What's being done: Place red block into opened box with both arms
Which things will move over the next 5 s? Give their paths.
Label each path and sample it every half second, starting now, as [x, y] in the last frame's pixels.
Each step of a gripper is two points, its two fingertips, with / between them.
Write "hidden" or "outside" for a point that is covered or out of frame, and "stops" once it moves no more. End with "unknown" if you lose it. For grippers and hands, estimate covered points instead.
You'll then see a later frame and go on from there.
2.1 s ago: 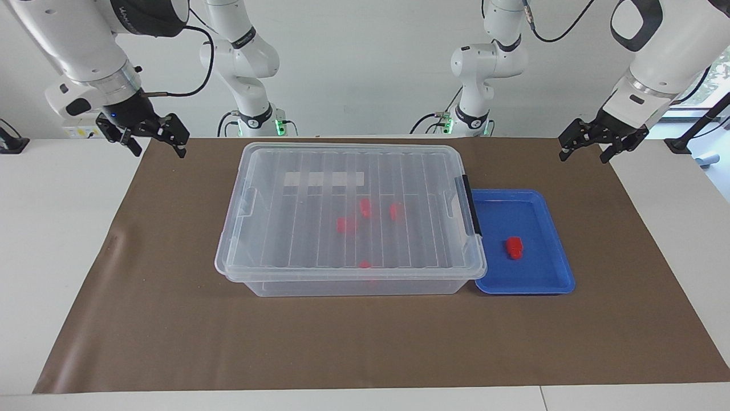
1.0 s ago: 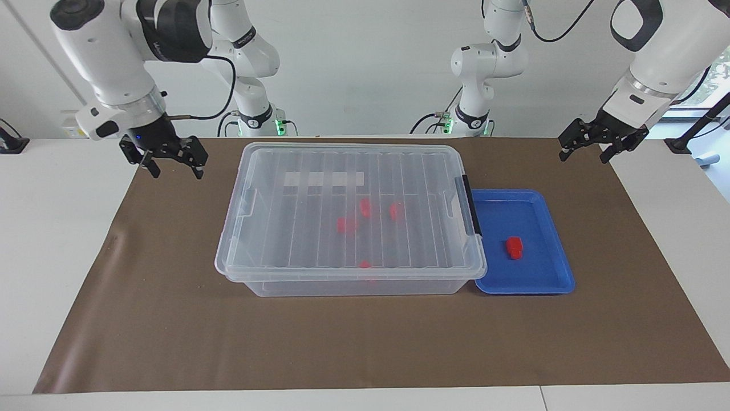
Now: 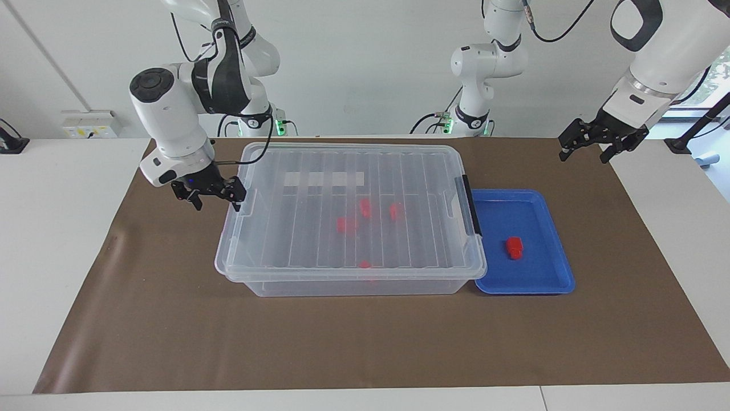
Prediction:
clear plastic lid: [350, 210] [341, 209] [322, 210] [294, 210] [275, 210] [258, 210] stops
red block: [514, 247] [514, 247] [514, 247] [514, 247] [514, 247] [514, 247] [515, 247] [517, 246] [522, 228] [500, 198] [445, 209]
robot's left gripper: [566, 156]/[605, 158] [566, 156]/[605, 158] [552, 167]/[590, 168] [524, 199]/[558, 200] [510, 235]/[542, 235] [505, 246]/[535, 246] [505, 247]/[526, 247] [510, 243]/[521, 243] [528, 214]/[541, 214] [476, 193]/[490, 194] [418, 218]/[430, 218]
robot's right gripper: [202, 208]/[238, 209] [195, 208]/[230, 209] [170, 209]/[206, 208] [150, 208]/[186, 206] [129, 206]/[166, 202] [115, 204]/[153, 199] [112, 204]/[150, 199] [126, 187]/[167, 182] [139, 155]/[181, 152] [154, 152]/[195, 151] [153, 153]/[195, 152]

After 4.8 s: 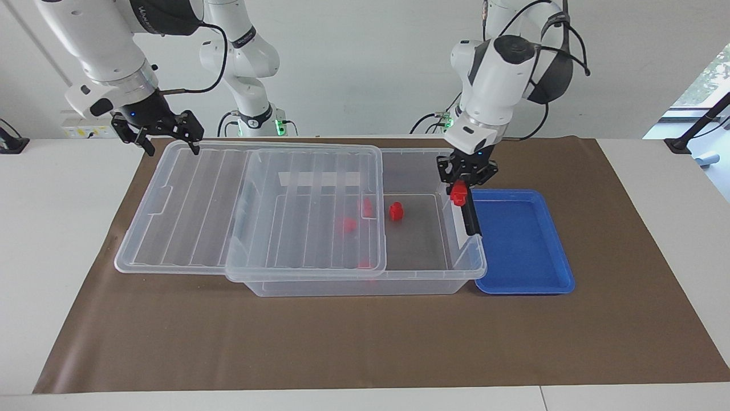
clear plastic lid: [255, 210] [255, 210] [255, 210] [255, 210] [255, 210] [255, 210] [255, 210] [257, 210] [267, 210] [302, 211] [334, 211]
red block: [459, 193] [428, 229] [419, 242] stops
robot's left gripper: [433, 200]/[446, 200] [416, 232]/[427, 232] [412, 242]/[423, 242] [407, 241]/[433, 238] [414, 216]/[446, 212] [457, 201]/[491, 197] [520, 194]/[556, 191] [556, 175]/[593, 173] [559, 163]/[596, 161] [567, 157]/[604, 155] [564, 157]/[601, 155]
robot's right gripper: [153, 152]/[195, 152] [153, 153]/[195, 152] [153, 153]/[195, 152] [153, 153]/[195, 152] [153, 153]/[194, 152] [134, 165]/[157, 164] [121, 184]/[121, 184] [138, 205]/[138, 204] [158, 208]/[158, 208] [186, 210]/[187, 210] [213, 210]/[214, 210]

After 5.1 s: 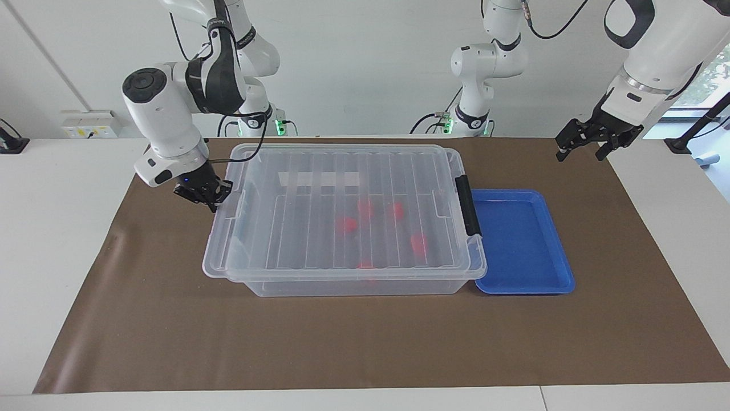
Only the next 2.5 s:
robot's right gripper: [215, 210]/[216, 210] [224, 209]/[224, 209] [224, 209]/[224, 209] [223, 204]/[223, 204] [197, 164]/[198, 164] [162, 150]/[180, 152]

